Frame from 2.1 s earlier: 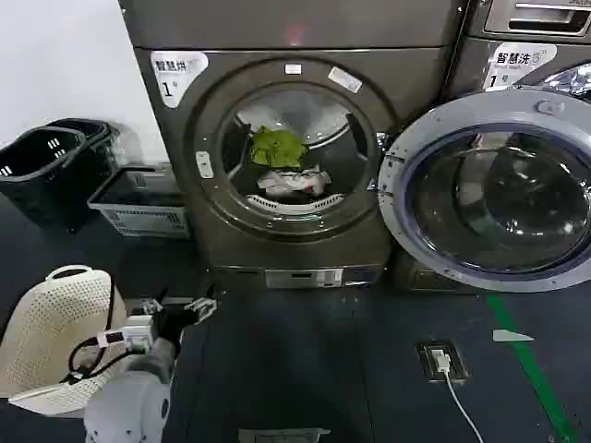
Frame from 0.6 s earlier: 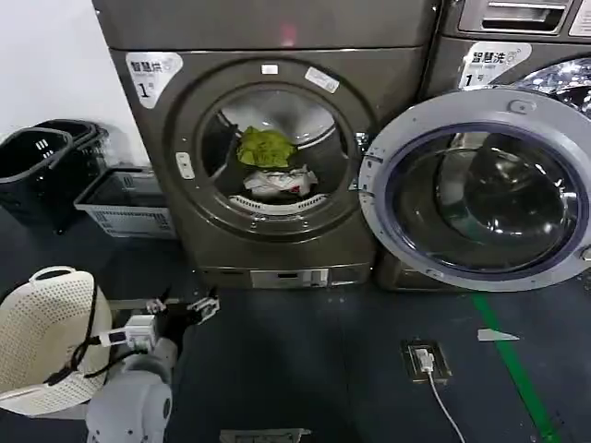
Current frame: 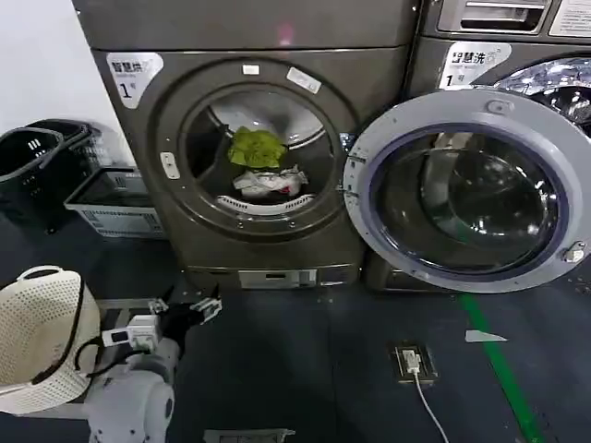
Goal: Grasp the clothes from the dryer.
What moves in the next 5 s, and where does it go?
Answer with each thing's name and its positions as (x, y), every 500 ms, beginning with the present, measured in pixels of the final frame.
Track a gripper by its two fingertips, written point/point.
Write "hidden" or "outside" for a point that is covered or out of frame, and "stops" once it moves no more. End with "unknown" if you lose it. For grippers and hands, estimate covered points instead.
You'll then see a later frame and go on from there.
white-grey garment with red print: (270, 183) (260, 183) (257, 184) (253, 184) (251, 187) (252, 195) (251, 204) (250, 215) (248, 228) (244, 240) (243, 253)
robot gripper: (173, 287)/(218, 284) (173, 287)/(219, 284) (175, 287)/(221, 285) (178, 286)/(223, 285) (179, 287)/(223, 287) stops

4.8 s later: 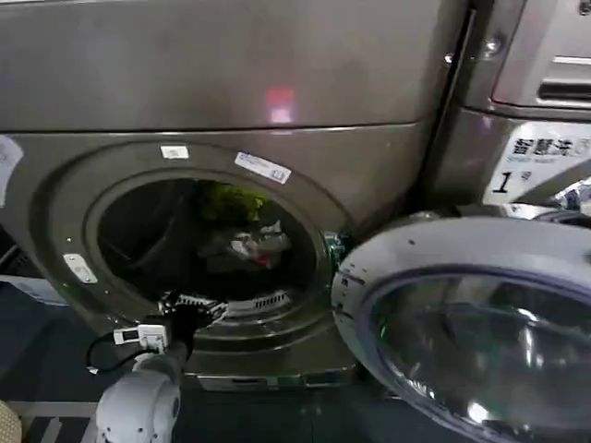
white-grey garment with red print: (244, 248) (242, 261) (242, 270) (242, 270) (242, 270) (242, 270) (242, 270) (243, 271) (247, 265) (248, 251) (235, 239)
robot gripper: (180, 288)/(226, 289) (181, 286)/(228, 287) (183, 281)/(228, 281) (188, 264)/(231, 262) (193, 247)/(235, 244) (196, 236)/(235, 234) (191, 253)/(227, 251) (197, 274)/(226, 273) (219, 270)/(230, 270) (223, 246)/(230, 246) (221, 231)/(227, 231)

